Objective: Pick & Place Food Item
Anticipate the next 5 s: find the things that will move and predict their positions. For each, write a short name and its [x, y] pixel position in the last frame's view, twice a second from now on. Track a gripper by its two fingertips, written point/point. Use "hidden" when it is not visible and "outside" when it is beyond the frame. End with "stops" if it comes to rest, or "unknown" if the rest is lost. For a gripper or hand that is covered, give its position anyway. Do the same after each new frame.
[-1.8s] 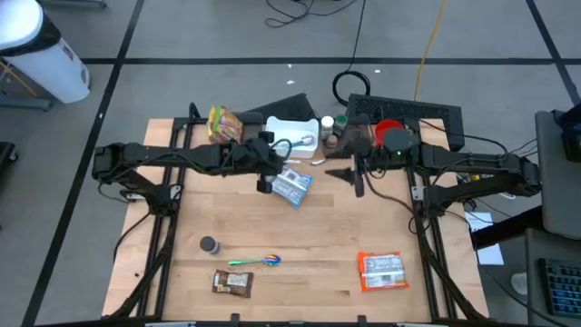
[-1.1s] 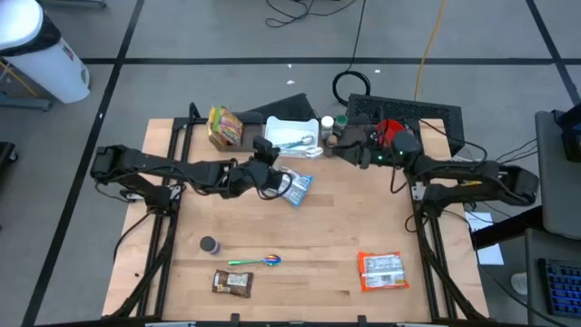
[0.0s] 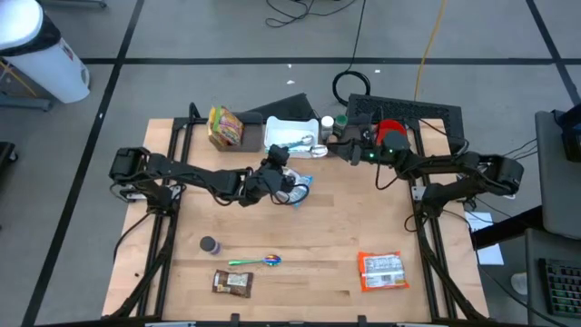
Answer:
silver metal spoon: [305, 152] [307, 152] [307, 152] [308, 152] [308, 152] [310, 148] [314, 140] [314, 137] stops
robot's left gripper: [288, 147]/[287, 148] [290, 147]/[289, 148] [290, 147]/[290, 148] [295, 146]/[294, 150] [293, 141]/[295, 151] [279, 130]/[283, 143] [275, 135]/[279, 150] [276, 134]/[279, 150] [297, 134]/[297, 149] [299, 128]/[300, 142] [299, 127]/[300, 141]
robot's right gripper: [327, 147]/[327, 145] [326, 149]/[327, 147] [326, 149]/[327, 149] [326, 149]/[326, 149] [327, 147]/[327, 147] [329, 143]/[329, 143] [339, 133]/[339, 133] [337, 131]/[337, 131] [333, 129]/[333, 129] stops

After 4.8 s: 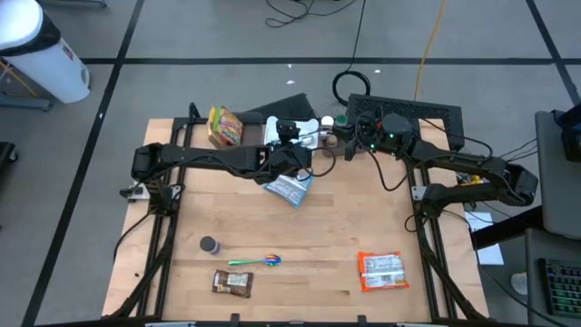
silver metal spoon: [311, 134] [311, 134] [311, 133] [310, 133] [310, 133] [310, 133] [310, 132] [308, 130] [303, 123] [300, 124] [298, 124]
robot's left gripper: [299, 127]/[300, 141] [299, 130]/[300, 139] [300, 134]/[300, 135] [301, 132]/[301, 135] [300, 127]/[301, 138] [300, 129]/[301, 135] [300, 131]/[301, 133] [300, 131]/[301, 133] [289, 123]/[289, 125] [289, 125]/[290, 127] [294, 128]/[295, 129]
robot's right gripper: [333, 127]/[333, 127] [333, 128]/[333, 128] [333, 127]/[333, 127] [333, 127]/[333, 127] [332, 126]/[332, 126] [332, 127]/[332, 127] [332, 127]/[332, 127] [330, 129]/[331, 126] [331, 128]/[334, 121] [332, 130]/[335, 124] [346, 149]/[348, 143]

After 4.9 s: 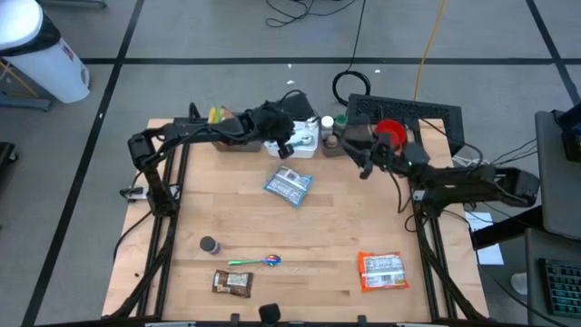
silver metal spoon: [298, 124] [297, 126] [296, 130] [295, 134] [295, 137] [294, 139] stops
robot's left gripper: [293, 130]/[294, 132] [294, 129]/[295, 131] [290, 134]/[291, 136] [291, 136]/[292, 138] [288, 139]/[289, 141] [287, 140]/[288, 142] [287, 141]/[288, 143] [290, 132]/[294, 140] [296, 124]/[299, 133] [290, 166]/[291, 174] [274, 198]/[274, 206]
robot's right gripper: [342, 145]/[344, 139] [349, 158]/[351, 152] stops

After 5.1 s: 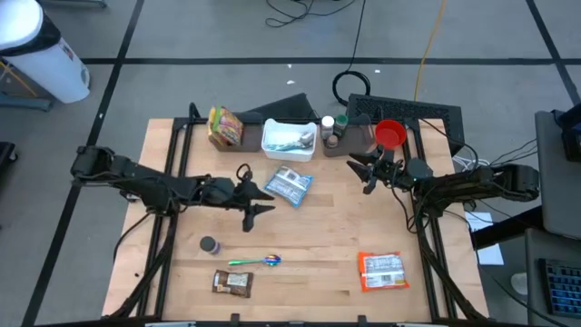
light blue snack packet: [289, 185] [289, 185] [289, 185] [289, 185] [289, 185] [289, 185] [296, 181] [304, 178] [310, 175] [310, 174] [305, 168]
robot's left gripper: [274, 199]/[275, 207] [278, 170]/[282, 178] [280, 171]/[285, 184] [281, 175]/[285, 189] [283, 180]/[285, 193] [283, 180]/[285, 193] [283, 180]/[285, 193] [287, 176]/[289, 190] [290, 154]/[294, 169] [292, 180]/[294, 195] [293, 185]/[294, 200]
robot's right gripper: [347, 161]/[349, 154] [346, 162]/[348, 155] [342, 167]/[344, 157] [319, 188]/[320, 173] [310, 187]/[307, 176] [308, 182]/[306, 175] [307, 179]/[307, 178] [312, 169]/[312, 169] [309, 170]/[309, 170] [306, 167]/[306, 167] [303, 161]/[303, 161]

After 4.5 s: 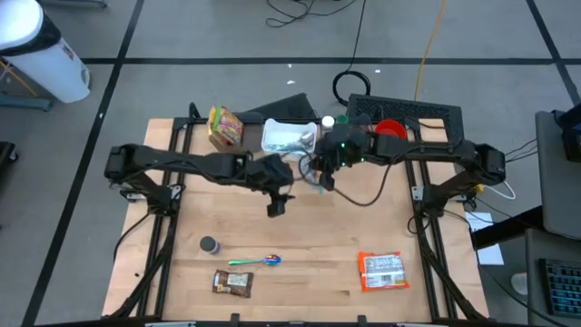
light blue snack packet: [310, 174] [305, 168] [303, 161] [304, 170] [304, 186] [308, 197] [312, 201] [314, 203] [310, 201] [305, 189] [297, 193]
robot's left gripper: [292, 180]/[294, 195] [293, 185]/[294, 200] [306, 193]/[304, 209] [315, 188]/[310, 201] [316, 189]/[308, 202] [315, 194]/[306, 206] [316, 195]/[307, 208] [317, 196]/[307, 208] [320, 192]/[311, 205] [293, 194]/[292, 210] [285, 195]/[288, 209]
robot's right gripper: [306, 167]/[306, 167] [303, 161]/[303, 161] [302, 152]/[302, 152] [301, 158]/[301, 158] [302, 173]/[302, 173] [305, 184]/[305, 184] [307, 186]/[307, 186] [310, 191]/[310, 191] [309, 190]/[309, 190] [318, 156]/[318, 156] [304, 189]/[304, 189]

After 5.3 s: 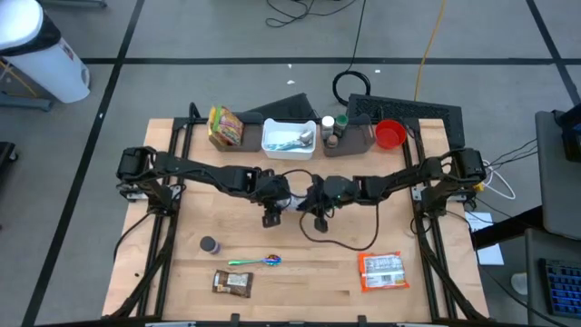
light blue snack packet: [290, 201] [290, 202] [289, 204] [288, 205] [289, 205] [289, 205] [289, 205] [289, 206] [289, 207] [285, 174] [243, 121]
robot's left gripper: [280, 195]/[282, 209] [284, 197]/[285, 212] [284, 197]/[284, 212] [286, 199]/[288, 215] [297, 212]/[300, 227] [295, 219]/[297, 234] [289, 217]/[292, 230] [290, 212]/[293, 223] [291, 216]/[292, 216] [281, 180]/[281, 180] [227, 108]/[228, 108]
robot's right gripper: [296, 208]/[296, 207] [294, 202]/[294, 200] [299, 205]/[299, 201] [308, 207]/[307, 196] [323, 216]/[323, 205] [330, 203]/[331, 193] stops

